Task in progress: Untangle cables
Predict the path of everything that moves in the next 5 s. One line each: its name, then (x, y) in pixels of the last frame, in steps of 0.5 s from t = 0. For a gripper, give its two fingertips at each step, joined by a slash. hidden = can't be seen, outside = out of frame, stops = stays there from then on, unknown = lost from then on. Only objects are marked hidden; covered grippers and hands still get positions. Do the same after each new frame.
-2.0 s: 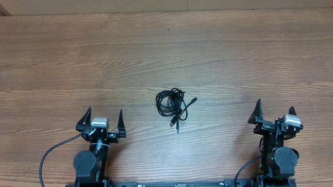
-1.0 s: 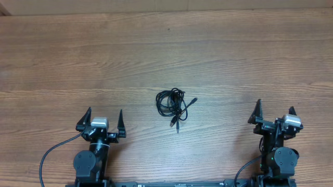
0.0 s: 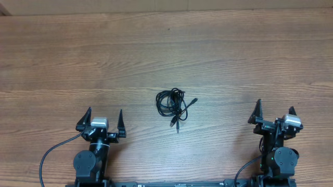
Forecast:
robot's left gripper: (92, 109)/(120, 111) (92, 109)/(120, 111) (92, 109)/(120, 111) (92, 109)/(120, 111) (92, 109)/(120, 111) (92, 109)/(120, 111) (92, 109)/(120, 111) (92, 109)/(120, 111) (75, 104)/(107, 102) (3, 109)/(62, 97) outside
robot's right gripper: (260, 101)/(289, 107) (260, 101)/(289, 107) (262, 99)/(292, 105) (284, 95)/(319, 103) (327, 34)/outside outside outside outside outside outside outside

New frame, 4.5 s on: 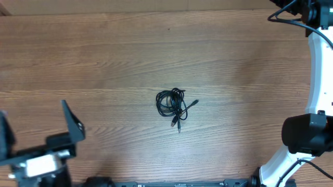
robot's left gripper: (3, 109)/(62, 97) outside outside outside/(166, 5) (155, 12)/(179, 23) (148, 19)/(172, 29) (114, 22)/(139, 24) (121, 21)/(145, 23) stops
robot's right gripper: outside outside (248, 12)/(272, 19) (249, 13)/(274, 19) (248, 21)/(273, 28) (239, 33)/(261, 42) (196, 72)/(222, 73) (197, 103)/(225, 101) (177, 109)/(200, 106) (179, 110)/(202, 106) (186, 105)/(201, 102)

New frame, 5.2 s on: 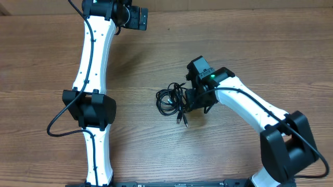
tangled black cable bundle: (174, 102) (178, 96) (192, 77) (210, 25) (201, 45) (205, 27) (209, 44) (209, 41) (203, 46) (203, 45) (206, 41)
robot's left gripper: (121, 19)/(145, 22) (121, 19)/(145, 22) (121, 18)/(146, 20) (128, 20)/(152, 20) (137, 16)/(159, 14) (157, 16)/(175, 14) (198, 36)/(208, 36) (195, 28)/(207, 31) (188, 21)/(199, 22) (191, 26)/(200, 26) (199, 36)/(204, 37)
robot's right gripper: (191, 105)/(196, 104) (193, 104)/(193, 104) (201, 57)/(201, 57) (217, 1)/(217, 1) (217, 1)/(217, 1) (218, 1)/(218, 1) (218, 4)/(218, 4) (219, 9)/(219, 9) stops

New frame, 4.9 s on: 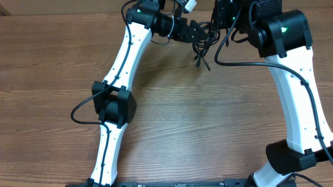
tangled black cable bundle: (206, 40) (206, 43) (209, 44) (208, 45) (207, 47) (205, 47) (202, 45) (189, 35) (155, 23) (134, 35) (143, 22)
robot's left gripper: (197, 35)/(206, 36) (192, 35)/(207, 38) (194, 25)/(208, 29) (184, 24)/(200, 27) (182, 29)/(198, 31) (189, 37)/(202, 40) (196, 39)/(196, 39) (175, 26)/(175, 26) (129, 16)/(129, 16) (115, 16)/(115, 15) outside
robot's right gripper: (218, 7)/(219, 7) (218, 7)/(219, 7) (218, 8)/(219, 8) (218, 8)/(219, 8) (218, 8)/(219, 8) (218, 8)/(219, 8) (218, 8)/(219, 8) (230, 13)/(230, 13) (249, 9)/(249, 9) (262, 4)/(263, 4) (235, 4)/(263, 4)

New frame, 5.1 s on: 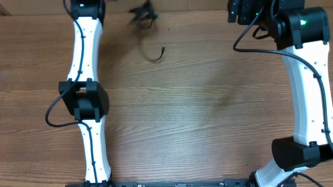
tangled black cable bundle: (146, 19) (180, 26) (151, 28) (173, 24) (153, 37) (167, 23) (169, 28) (162, 35) (186, 33) (192, 33) (179, 36)
robot's right gripper: (229, 7)/(260, 7) (209, 20)/(235, 21) (189, 19)/(207, 27) (175, 28)/(188, 38) (182, 18)/(197, 30) (180, 23)/(191, 44) (186, 31)/(186, 31) (186, 31)/(186, 31) (203, 28)/(203, 28) (268, 35)/(268, 35) (273, 37)/(274, 40)

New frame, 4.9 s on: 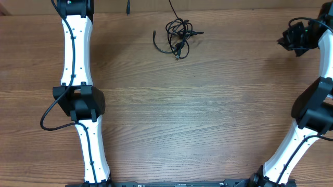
tangled black cable bundle: (178, 36) (180, 36) (180, 36) (180, 36) (180, 36) (180, 37) (180, 37) (180, 37) (180, 37) (184, 36) (204, 32)
robot's right gripper: (278, 41)/(278, 41) (235, 22)/(243, 42) (193, 32)/(208, 47) (201, 15)/(206, 39) (195, 34)/(196, 44) (195, 38)/(195, 39) (196, 28)/(200, 45) (203, 34)/(204, 37) (199, 32)/(201, 40) (200, 34)/(200, 34) (223, 17)/(223, 17)

